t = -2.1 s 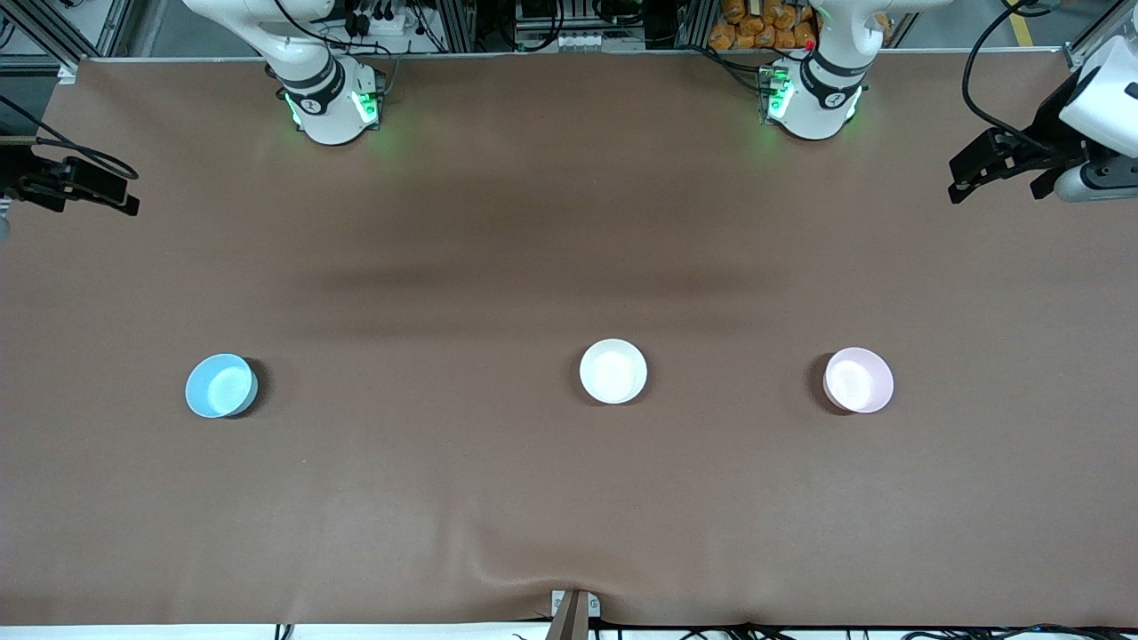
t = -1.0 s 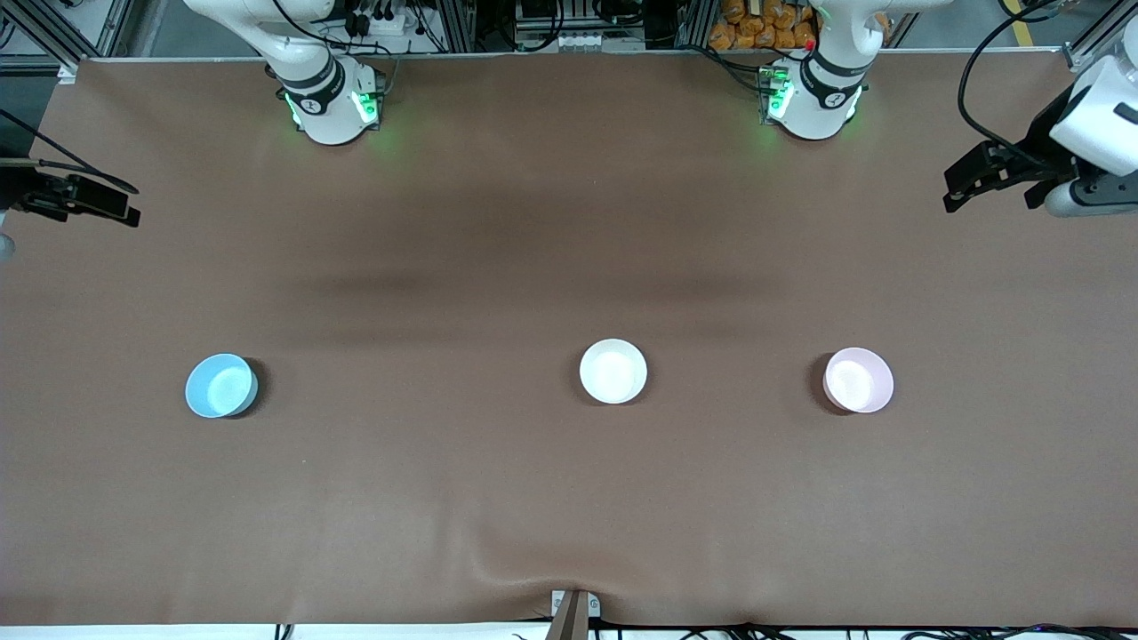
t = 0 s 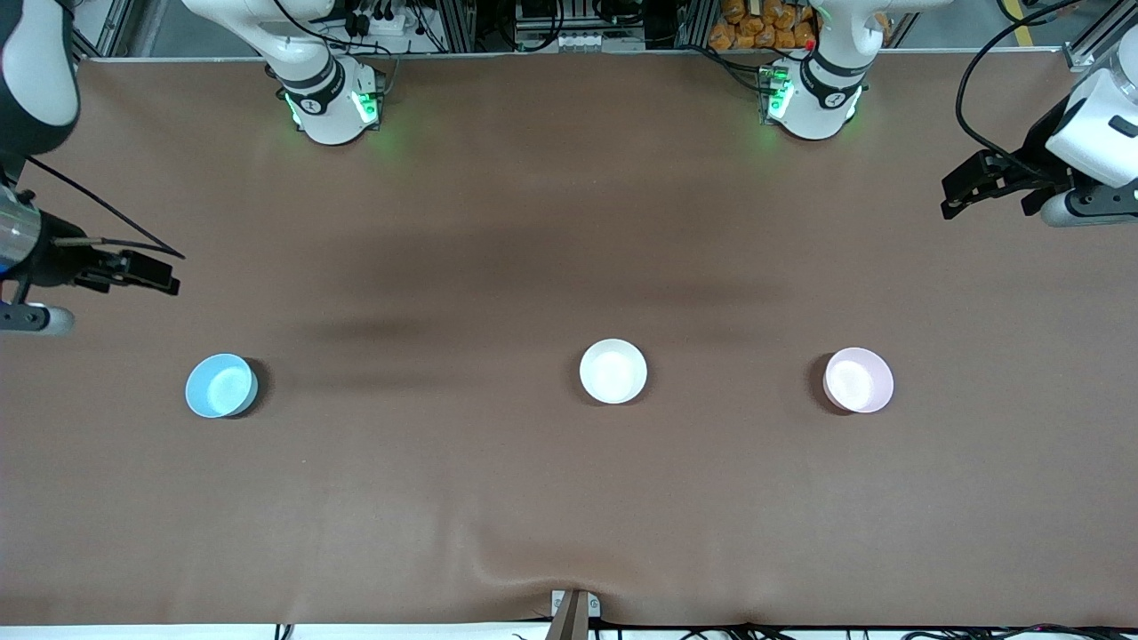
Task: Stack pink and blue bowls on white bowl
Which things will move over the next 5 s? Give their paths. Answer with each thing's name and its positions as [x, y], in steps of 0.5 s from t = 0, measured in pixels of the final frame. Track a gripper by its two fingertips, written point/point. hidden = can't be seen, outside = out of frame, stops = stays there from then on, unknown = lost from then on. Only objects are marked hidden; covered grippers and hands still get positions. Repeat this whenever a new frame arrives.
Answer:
robot's left gripper: [947, 214]/[1020, 209] [935, 214]/[1008, 210] [935, 215]/[1007, 212] [932, 216]/[1005, 213] [933, 217]/[1005, 214] [932, 219]/[1005, 216] [931, 225]/[1003, 221] [930, 230]/[1001, 226] [922, 334]/[981, 326] [869, 378]/[917, 371] [865, 376]/[909, 367]
robot's right gripper: [111, 286]/[174, 288] [132, 311]/[194, 311] [141, 325]/[202, 327] [141, 331]/[198, 336] [137, 343]/[193, 349] [117, 366]/[177, 371] [99, 376]/[158, 383] [82, 377]/[143, 385] [81, 377]/[142, 385] [85, 375]/[144, 383] [97, 366]/[155, 373]

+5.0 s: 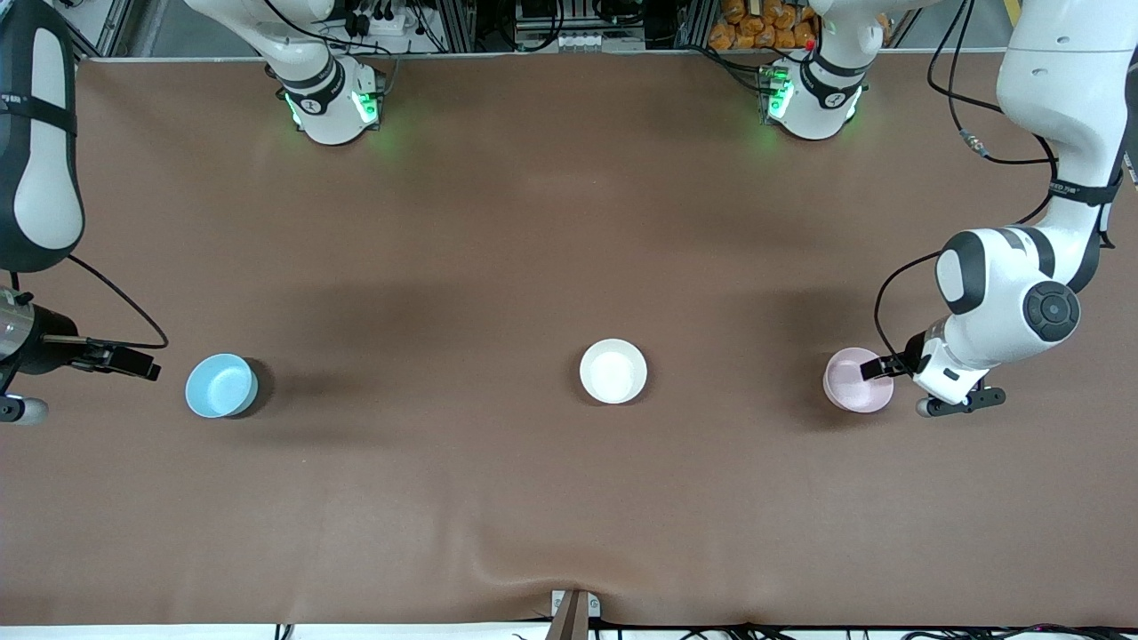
pink bowl: [859, 380] [833, 380] [808, 379] [707, 356] [627, 344] [612, 346] [617, 354] [620, 366] stops
blue bowl: [221, 386] [221, 386] [221, 386] [221, 386] [221, 386] [225, 382] [234, 380] [248, 382] [277, 383] [360, 381] [489, 377]
robot's left gripper: [866, 376]/[908, 367] [868, 374]/[892, 369] [858, 381]/[859, 380] [738, 362]/[739, 362] [636, 340]/[637, 340] [644, 349]/[645, 349] [643, 348]/[645, 348] [633, 355]/[654, 355] [658, 377]/[709, 377] [809, 386]/[871, 379] [867, 348]/[935, 336]
robot's right gripper: [96, 365]/[153, 373] [87, 357]/[140, 369] [109, 388]/[161, 391] [152, 406]/[200, 407] [175, 386]/[219, 386] [190, 383]/[211, 382] [202, 383]/[203, 383] [219, 387]/[220, 387] [246, 382]/[247, 382] [324, 375]/[325, 376] [463, 358]/[464, 359]

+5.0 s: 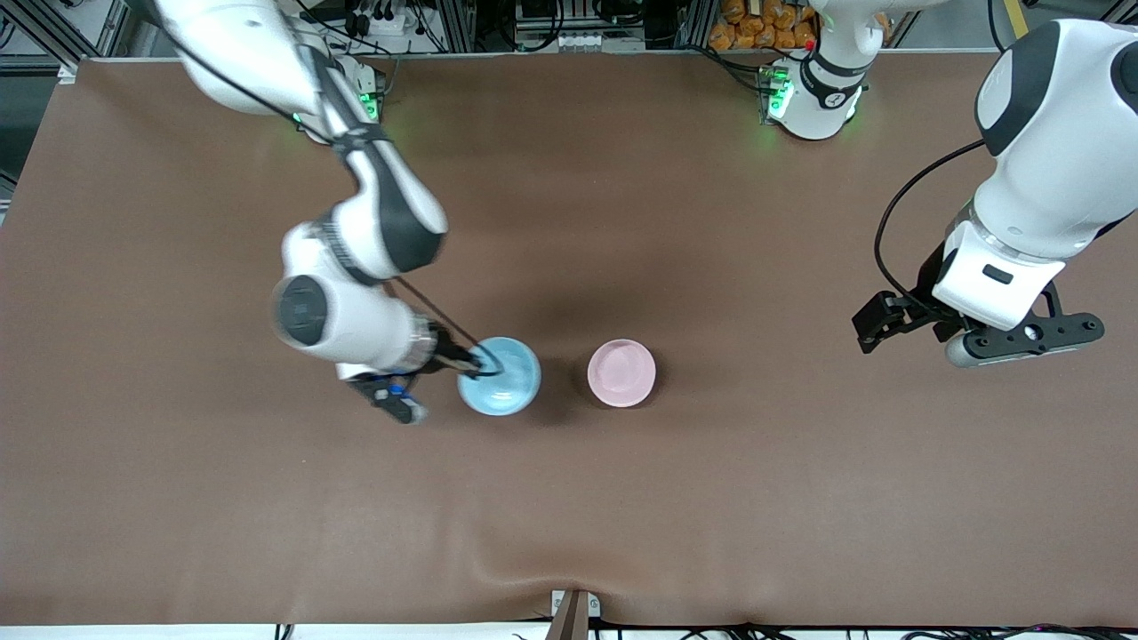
blue bowl: [500, 377] [613, 370] stops
robot's left gripper: [866, 346]/[935, 334] [867, 329]/[936, 317] [888, 276]/[961, 265] [924, 243]/[996, 234] [923, 246]/[995, 236] [923, 247]/[995, 238] [919, 246]/[991, 237] stops
robot's right gripper: [476, 359]/[477, 360] [588, 353]/[590, 353] [590, 356]/[591, 357] [594, 351]/[595, 352] [591, 345]/[601, 352] [554, 364]/[594, 389] [446, 369]/[493, 393] [327, 364]/[378, 381] [173, 312]/[232, 320] [103, 259]/[167, 258] [86, 229]/[152, 228]

